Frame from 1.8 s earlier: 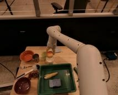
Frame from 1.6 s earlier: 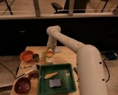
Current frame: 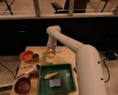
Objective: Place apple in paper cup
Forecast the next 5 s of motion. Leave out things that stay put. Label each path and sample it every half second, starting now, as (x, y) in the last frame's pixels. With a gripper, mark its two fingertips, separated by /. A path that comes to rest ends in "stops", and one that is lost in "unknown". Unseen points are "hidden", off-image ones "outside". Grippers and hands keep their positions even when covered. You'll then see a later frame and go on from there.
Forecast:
red apple: (51, 55) (51, 55) (51, 55) (51, 54) (51, 54) (50, 54) (50, 58) (51, 60) stops
robot gripper: (47, 54)/(55, 55) (47, 54)/(55, 55) (47, 54)/(55, 55) (47, 54)/(55, 55) (47, 54)/(55, 54) (46, 53)/(53, 54) (44, 52)/(56, 54) (44, 52)/(58, 54) stops

